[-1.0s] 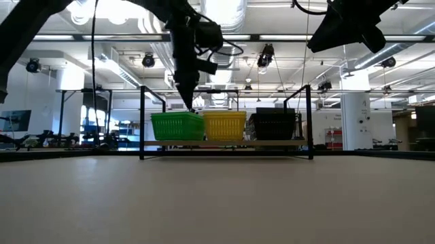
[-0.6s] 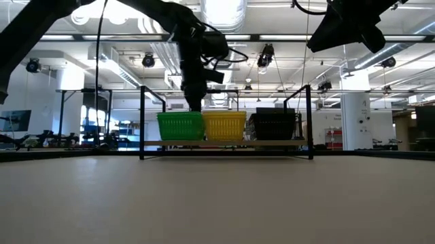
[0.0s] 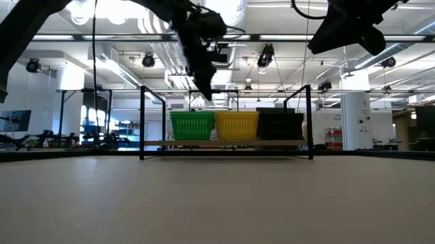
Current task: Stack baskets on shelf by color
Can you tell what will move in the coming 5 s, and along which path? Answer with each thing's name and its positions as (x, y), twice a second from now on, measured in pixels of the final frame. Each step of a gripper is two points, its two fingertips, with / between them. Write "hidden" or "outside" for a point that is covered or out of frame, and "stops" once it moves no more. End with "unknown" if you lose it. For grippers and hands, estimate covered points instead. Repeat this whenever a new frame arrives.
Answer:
robot's left gripper: (209, 99)/(209, 99) (198, 48)/(198, 48) (177, 32)/(177, 32) (187, 17)/(187, 17) (197, 16)/(197, 16) (199, 10)/(199, 10) (186, 26)/(186, 26) (138, 39)/(138, 39) (113, 39)/(113, 39) (110, 61)/(109, 60) (110, 74)/(110, 74)
robot's right gripper: (310, 48)/(312, 51) (296, 23)/(296, 23) (337, 2)/(337, 2) (371, 1)/(371, 1) (364, 3)/(364, 3) (349, 36)/(349, 36) (344, 64)/(344, 64) (344, 68)/(344, 68) stops

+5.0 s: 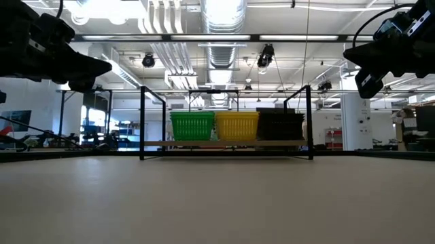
robot's left gripper: (110, 74)/(110, 74) (110, 85)/(110, 85) (110, 91)/(110, 90) stops
robot's right gripper: (344, 68)/(344, 68) (344, 68)/(344, 68) (349, 62)/(349, 62) (349, 66)/(349, 66) (352, 64)/(352, 64) (399, 27)/(399, 27) (397, 27)/(397, 27) (363, 25)/(363, 25) (356, 47)/(356, 47) (359, 62)/(359, 62) (359, 62)/(359, 62)

